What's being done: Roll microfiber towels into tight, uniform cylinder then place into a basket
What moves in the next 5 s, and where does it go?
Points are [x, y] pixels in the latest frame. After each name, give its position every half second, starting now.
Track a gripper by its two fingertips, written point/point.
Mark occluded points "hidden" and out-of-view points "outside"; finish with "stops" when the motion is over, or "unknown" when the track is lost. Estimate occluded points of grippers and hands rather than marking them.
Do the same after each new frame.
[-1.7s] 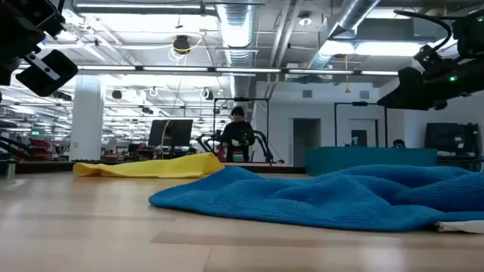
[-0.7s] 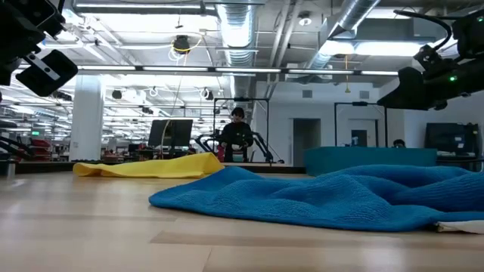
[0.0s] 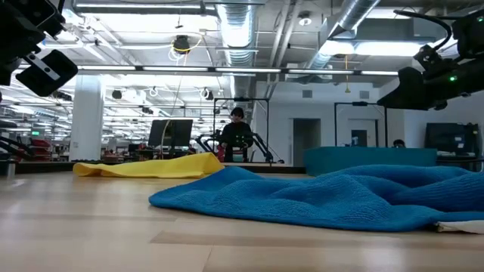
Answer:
robot's left gripper: outside outside outside outside outside outside outside outside [72, 30]/[61, 20] [119, 56]/[114, 50] [116, 62]/[110, 55]

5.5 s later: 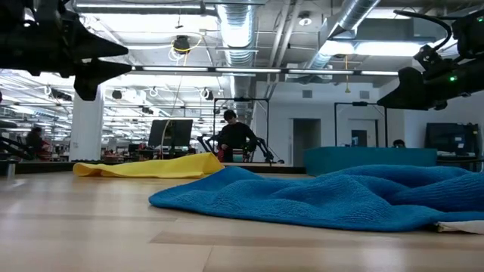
robot's left gripper: [131, 66]/[128, 52] [139, 52]/[135, 37] [170, 74]/[170, 63] [196, 87]/[198, 79] [215, 107]/[218, 99] [240, 120]/[246, 113] [254, 119]/[262, 113] [257, 130]/[265, 126] [276, 171]/[285, 172] [268, 181]/[277, 184] [266, 187]/[267, 188]

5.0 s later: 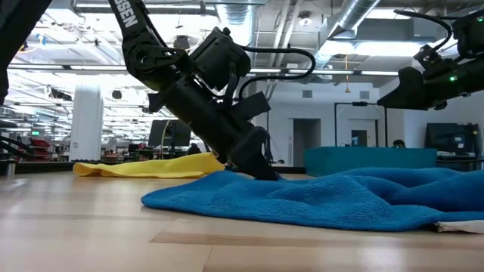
blue microfiber towel: [345, 198] [323, 197] [308, 197] [305, 197] [303, 197] [298, 197] [284, 192] [272, 191] [268, 193] stops
robot's left gripper: [266, 187]/[267, 188] [243, 165]/[243, 166] [229, 161]/[229, 161] [219, 163]/[219, 163] [218, 162]/[218, 162] [215, 164]/[215, 164] [213, 151]/[213, 151] [203, 135]/[203, 135] [195, 152]/[195, 152] stops
robot's right gripper: [377, 103]/[386, 106] [377, 103]/[386, 106] [377, 103]/[386, 106] [377, 103]/[386, 106] [377, 103]/[386, 106] [373, 95]/[381, 109] [367, 55]/[367, 74] [359, 27]/[354, 50] [337, 34]/[335, 56] [321, 88]/[325, 102] [307, 99]/[313, 111]

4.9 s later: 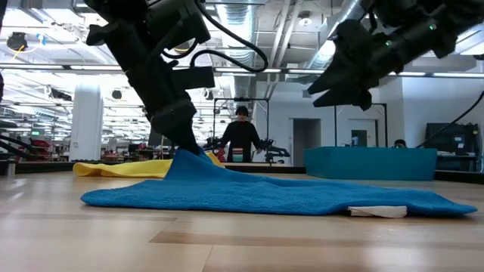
blue microfiber towel: [268, 193] [268, 193] [268, 193] [268, 193] [267, 190] [265, 186] [261, 178] [258, 170] [260, 168] [263, 166] [265, 166]
robot's left gripper: [197, 152]/[197, 152] [196, 153]/[196, 153] [196, 153]/[196, 153] [195, 153]/[195, 153] [196, 152]/[196, 152] [198, 140]/[198, 140] [199, 126]/[199, 126] [200, 134]/[200, 134] [198, 139]/[198, 139] [195, 134]/[195, 134] [185, 141]/[185, 141]
robot's right gripper: [307, 92]/[313, 105] [308, 134]/[315, 141] [319, 164]/[326, 168] [328, 180]/[334, 181] [332, 181]/[334, 181] [327, 158]/[327, 158] [325, 131]/[325, 131] [324, 130]/[324, 130] [328, 123]/[328, 123] [337, 120]/[337, 120] [346, 127]/[346, 127]

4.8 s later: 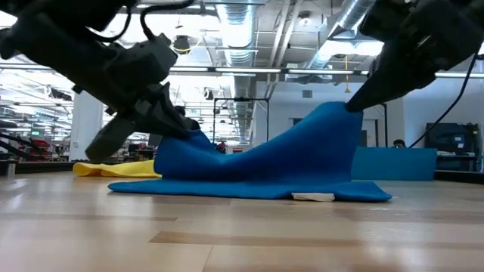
blue microfiber towel: [265, 165] [265, 168] [266, 171] [270, 173] stops
robot's left gripper: [189, 135]/[189, 135] [181, 147]/[181, 147] [174, 159]/[170, 164] [166, 128]/[160, 137] [147, 101]/[143, 104] [171, 146]/[172, 146] [172, 155]/[174, 152] [168, 159]/[171, 156] [174, 168]/[177, 166] [172, 171]/[174, 170] [172, 168]/[172, 167]
robot's right gripper: [347, 110]/[347, 111] [344, 151]/[344, 151] [345, 135]/[345, 135] [360, 138]/[359, 138] stops

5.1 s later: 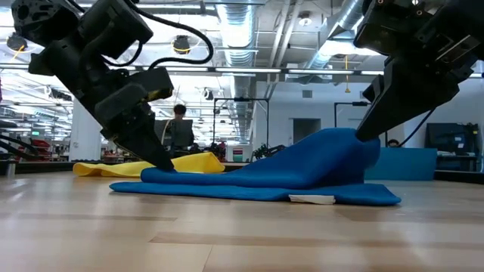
blue microfiber towel: [271, 175] [267, 176] [260, 179] [252, 182] [242, 187] [234, 191] [234, 192] [234, 192] [235, 192] [234, 191] [220, 192]
robot's left gripper: [171, 167]/[171, 167] [173, 153]/[173, 153] [145, 157]/[145, 157] [131, 153]/[131, 153] [93, 154]/[93, 154] [85, 155]/[83, 155] [109, 160]/[82, 162] [165, 148]/[154, 148] [172, 149]/[160, 150] [165, 192]/[153, 194] [160, 189]/[146, 187]
robot's right gripper: [359, 138]/[359, 138] [361, 138]/[360, 138] [375, 128]/[373, 129] [379, 128]/[375, 131] [381, 126]/[369, 133] [362, 128]/[355, 135] [349, 130]/[345, 136] [351, 146]/[346, 151] [338, 185]/[334, 187] [327, 190]/[328, 191] [295, 176]/[298, 176]

